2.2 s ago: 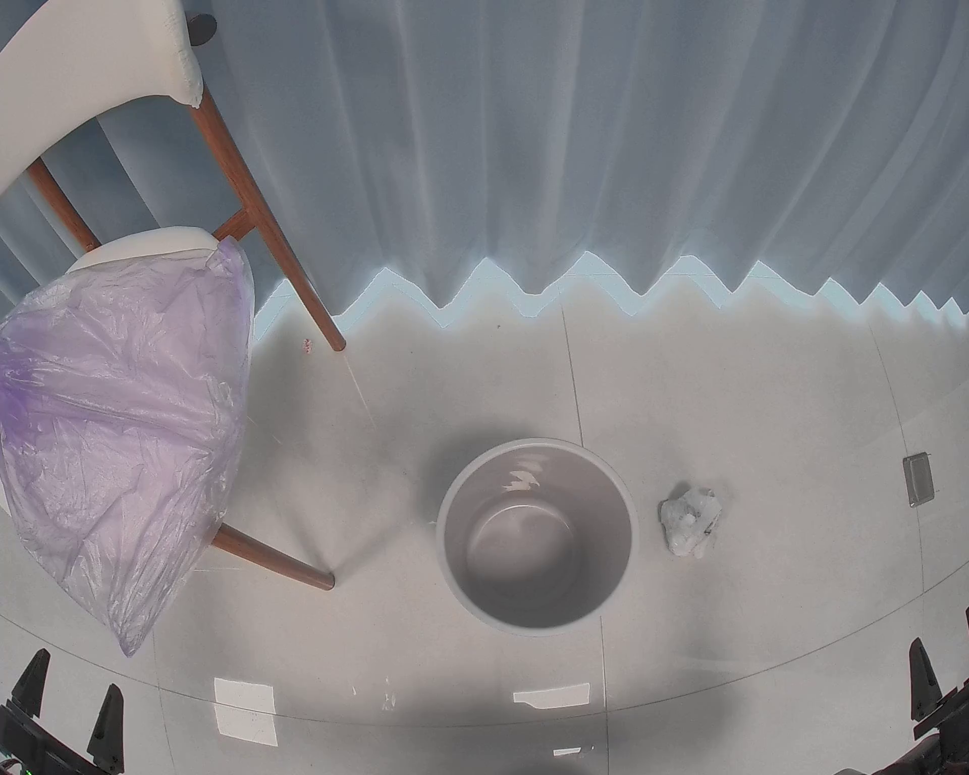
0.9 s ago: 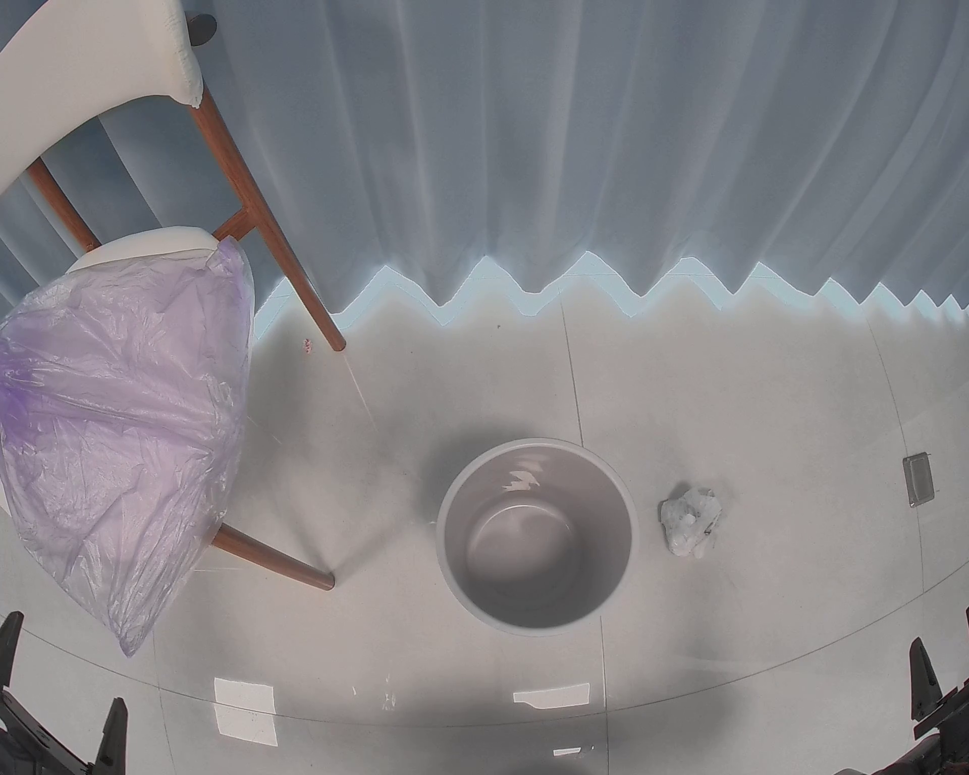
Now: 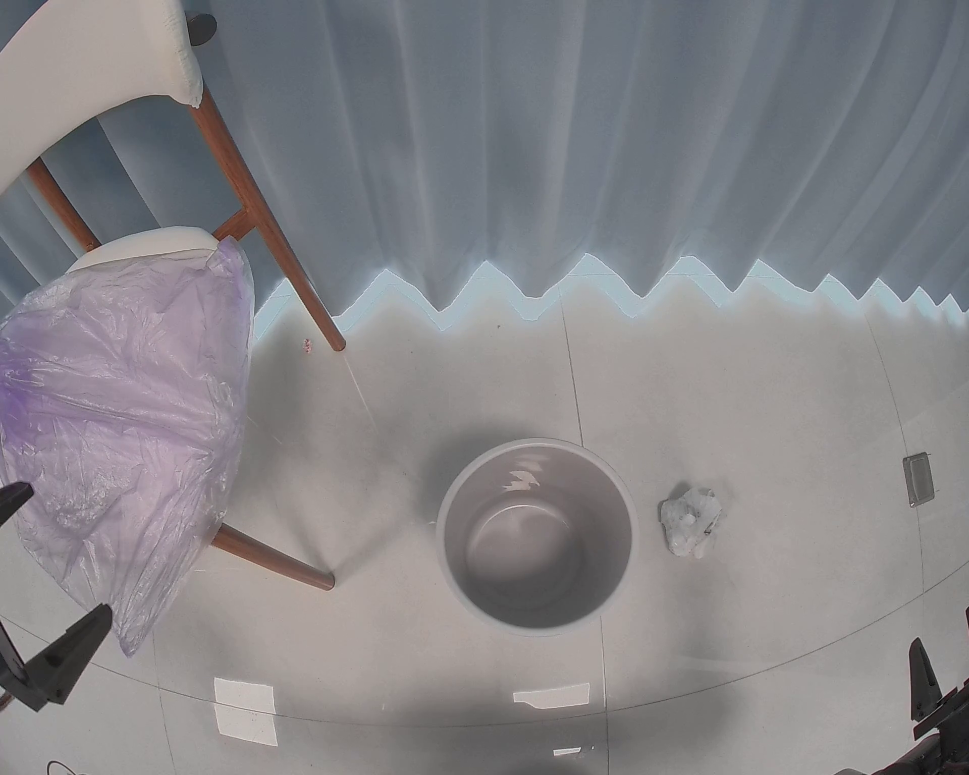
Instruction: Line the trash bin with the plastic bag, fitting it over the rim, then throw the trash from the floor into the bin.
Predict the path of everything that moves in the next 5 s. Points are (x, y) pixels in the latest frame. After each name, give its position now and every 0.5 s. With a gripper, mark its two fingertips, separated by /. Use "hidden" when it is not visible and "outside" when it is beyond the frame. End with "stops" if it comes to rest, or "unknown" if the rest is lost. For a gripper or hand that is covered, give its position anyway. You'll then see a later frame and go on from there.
purple plastic bag: (124, 427) (124, 427) (124, 427) (124, 426) (123, 419) (122, 413) (133, 413) (158, 422) (162, 425) (166, 429) (171, 433)
robot's left gripper: (31, 490)/(104, 610) (160, 401)/(226, 546) (178, 340)/(273, 438) (183, 365)/(288, 439) (172, 385)/(257, 457) (193, 411)/(223, 437) (215, 394)/(220, 396) (238, 396)/(242, 397) (159, 386)/(162, 385) (156, 367)/(157, 366) (165, 387)/(163, 387)

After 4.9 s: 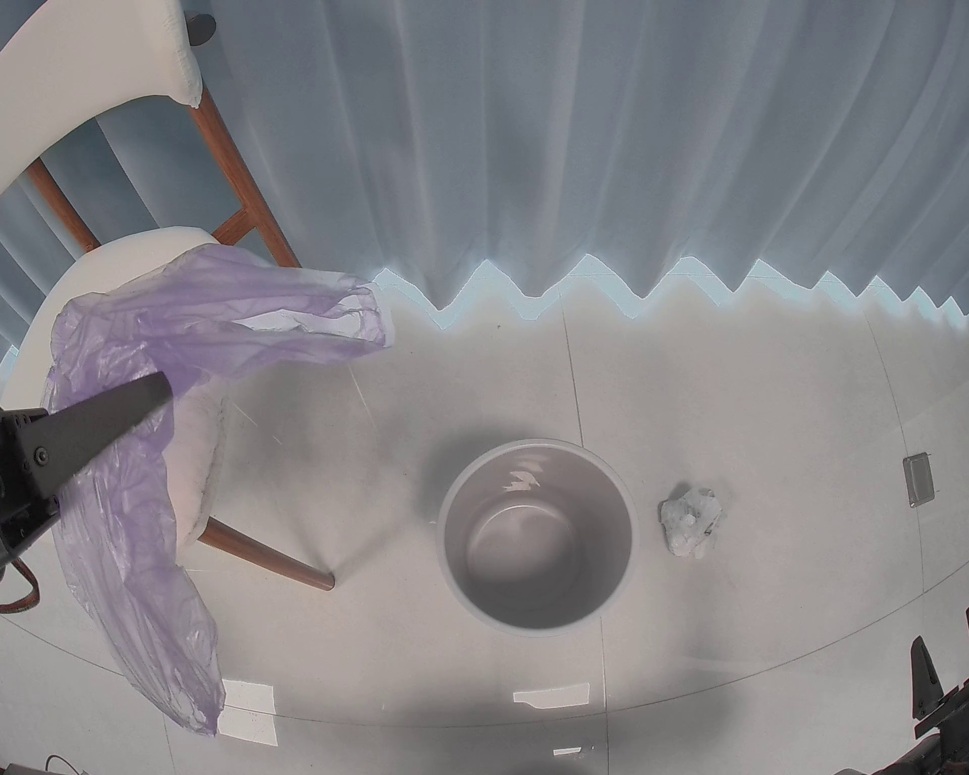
purple plastic bag: (170, 431) (178, 441) (194, 446) (239, 436) (318, 396) (399, 394) (438, 411) (449, 440) (460, 469) (478, 471) (497, 472)
robot's left gripper: (163, 387)/(162, 387) (159, 399)/(155, 398) (136, 391)/(128, 389) (213, 355)/(203, 350) (386, 260)/(379, 250) (513, 242)/(511, 231) (484, 281)/(482, 274) (456, 339)/(455, 336) (450, 369)/(450, 366) (473, 382)/(472, 379) (526, 420)/(526, 419)

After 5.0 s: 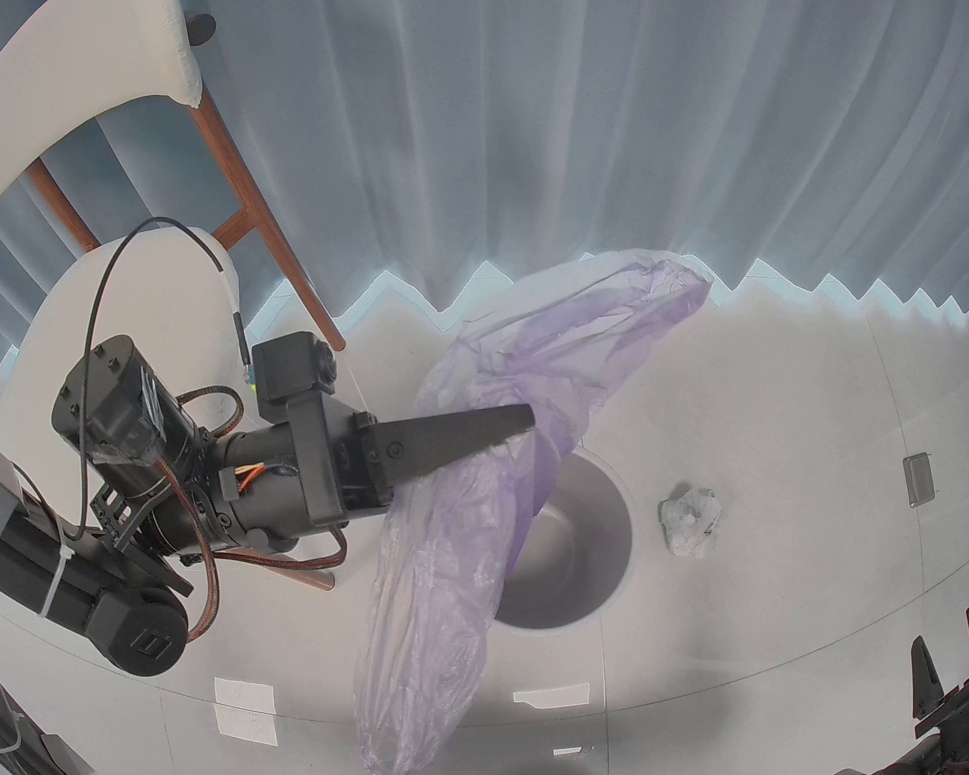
purple plastic bag: (497, 472) (509, 488) (522, 505) (535, 521) (544, 498) (547, 497) (553, 505) (562, 512) (557, 525) (552, 537) (548, 542)
robot's left gripper: (526, 420)/(526, 419) (544, 459)/(545, 459) (544, 480)/(545, 480) (545, 465)/(547, 465) (544, 415)/(546, 415) (531, 444)/(534, 444) (511, 470)/(515, 472) (539, 478)/(543, 480) (526, 545)/(529, 548) (540, 524)/(543, 527) (518, 548)/(521, 551)

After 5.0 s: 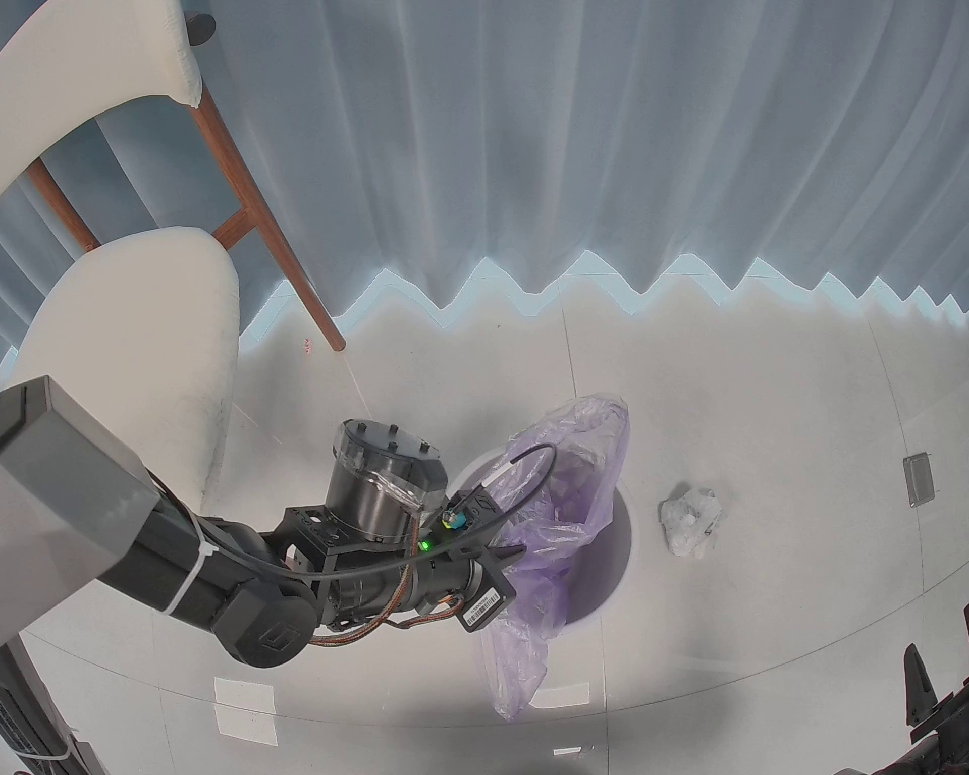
purple plastic bag: (548, 542) (554, 545) (554, 545) (553, 545) (553, 545) (555, 546) (559, 547) (565, 549) stops
robot's left gripper: (518, 548)/(521, 551) (521, 553)/(524, 557) (513, 548)/(516, 551) (513, 540)/(516, 543) (526, 545)/(529, 549) (527, 553)/(531, 556) (529, 558)/(532, 562) (534, 562)/(537, 566) (552, 576)/(555, 580) stops
robot's right gripper: (912, 648)/(966, 612) (917, 643)/outside (959, 604)/outside (950, 615)/outside (954, 598)/outside (954, 588)/outside (886, 581)/(912, 571) (834, 552)/(858, 565) (755, 502)/(798, 532) (676, 494)/(738, 528) (620, 503)/(691, 532)

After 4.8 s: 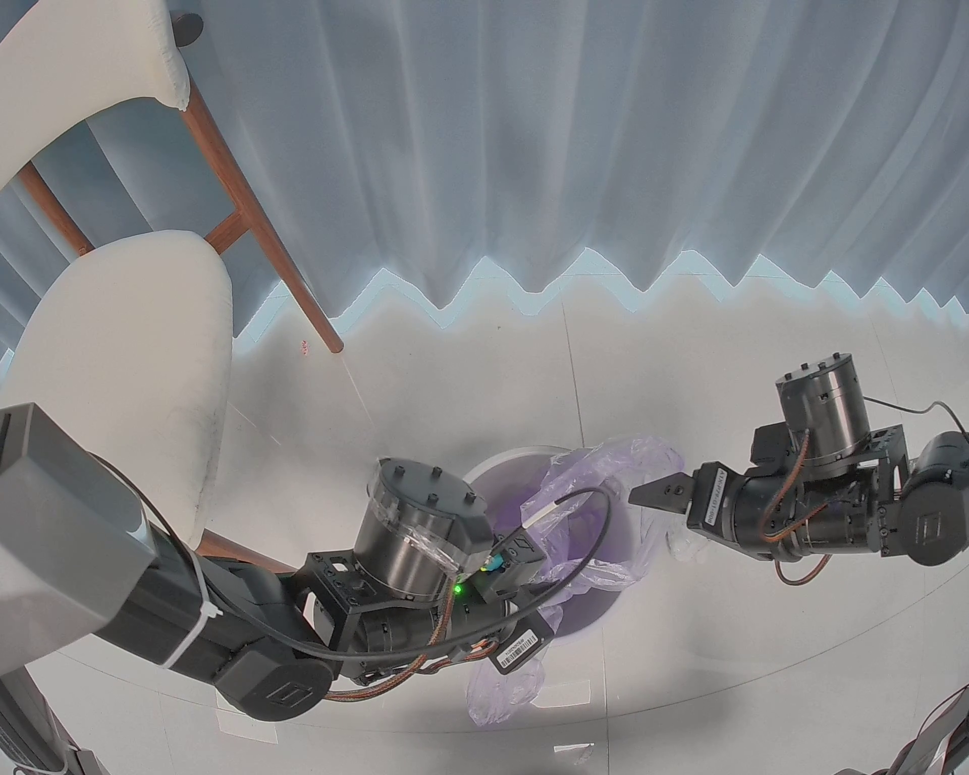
purple plastic bag: (571, 554) (569, 554) (566, 548) (563, 543) (560, 540) (558, 539) (553, 538) stops
robot's left gripper: (551, 581)/(554, 585) (549, 580)/(553, 584) (549, 578)/(552, 582) (518, 540)/(577, 604) (434, 510)/(512, 576) (415, 537)/(487, 604) (442, 557)/(502, 618) (456, 581)/(460, 584) (452, 552)/(456, 553) (450, 566)/(454, 567) (458, 533)/(462, 534)
robot's right gripper: (636, 502)/(705, 532) (607, 517)/(681, 543) (635, 527)/(639, 528) (641, 498)/(645, 500) (648, 494)/(652, 496) (654, 488)/(658, 490) (653, 477)/(657, 479) (659, 470)/(663, 472) (662, 484)/(666, 485) (675, 482)/(679, 482) (680, 482)/(684, 482)

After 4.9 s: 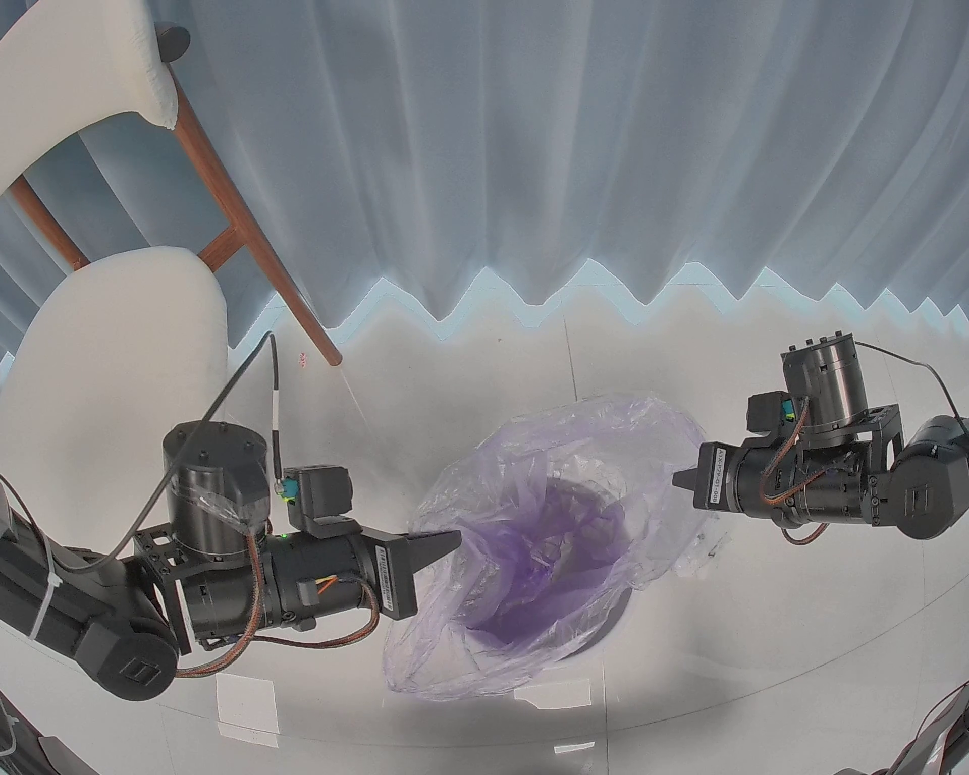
purple plastic bag: (548, 537) (545, 527) (545, 528) (546, 520) (549, 517) (550, 516) (542, 515) (535, 515) (535, 530) (537, 546) (538, 562)
robot's left gripper: (455, 539)/(459, 540) (459, 517)/(463, 517) (438, 545)/(443, 545) (436, 544)/(440, 544) (448, 536)/(453, 535) (453, 532)/(457, 532) (449, 521)/(454, 520) (452, 515)/(456, 514) (449, 515)/(454, 515) (432, 532)/(436, 531) (377, 597)/(382, 596)
robot's right gripper: (679, 483)/(683, 483) (687, 474)/(691, 474) (683, 438)/(686, 439) (659, 433)/(662, 434) (653, 454)/(668, 458) (670, 408)/(722, 449) (622, 426)/(690, 461) (557, 437)/(634, 468) (579, 490)/(587, 494) (639, 546)/(644, 547) (680, 580)/(684, 581)

